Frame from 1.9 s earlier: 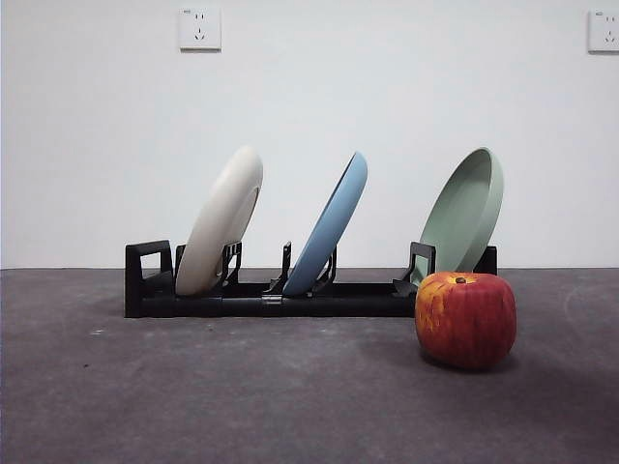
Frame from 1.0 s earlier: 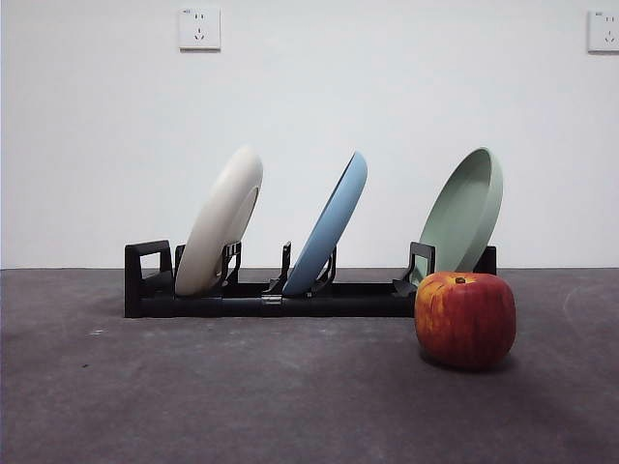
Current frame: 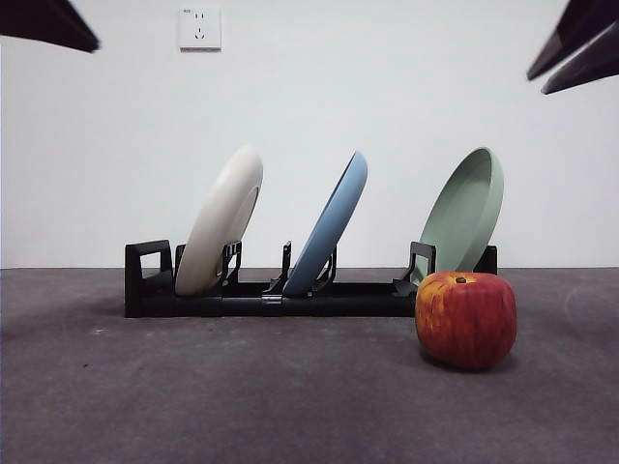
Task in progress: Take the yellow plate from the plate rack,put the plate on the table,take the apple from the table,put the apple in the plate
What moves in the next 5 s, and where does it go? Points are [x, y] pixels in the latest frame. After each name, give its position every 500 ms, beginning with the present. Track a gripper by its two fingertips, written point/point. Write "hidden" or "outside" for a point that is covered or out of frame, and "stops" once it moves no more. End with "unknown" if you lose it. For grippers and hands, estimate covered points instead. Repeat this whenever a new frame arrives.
pale yellow plate: [220, 221] [220, 221] [220, 221] [222, 202] [223, 58] hidden [114, 12] [192, 213] [244, 358] stops
left gripper: [99, 44]/[94, 51] [227, 70]/[197, 97] [244, 130]/[219, 144] [253, 136]/[236, 139] outside outside outside outside [337, 389]/[321, 369] [356, 109]/[302, 106] outside
right gripper: [528, 78]/[543, 93] [509, 69]/[548, 102] [509, 69]/[548, 102] [510, 70]/[548, 102] [510, 70]/[548, 102] [510, 70]/[548, 102] [510, 70]/[548, 102] [510, 70]/[548, 102] [510, 70]/[548, 102] [482, 61]/[543, 112] [404, 193]/[488, 207]

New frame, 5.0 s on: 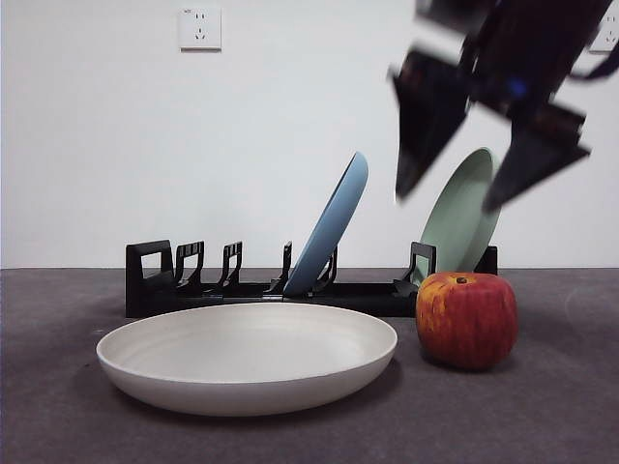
red apple: [465, 320] [476, 320] [381, 201] [283, 212] [266, 305] [263, 318] [257, 318] stops
left gripper: outside outside outside outside outside outside outside outside [183, 43]/[177, 47] [105, 168]/[98, 176] [45, 177]/[38, 188]
right gripper: [400, 198]/[486, 211] [421, 308]/[505, 296] [329, 220]/[413, 220] [230, 232]/[318, 229] [213, 334]/[303, 313] [212, 349]/[302, 326] [213, 282]/[302, 272] [269, 132]/[332, 151] [432, 99]/[438, 102] [488, 148]/[494, 154] [520, 138]/[526, 146]

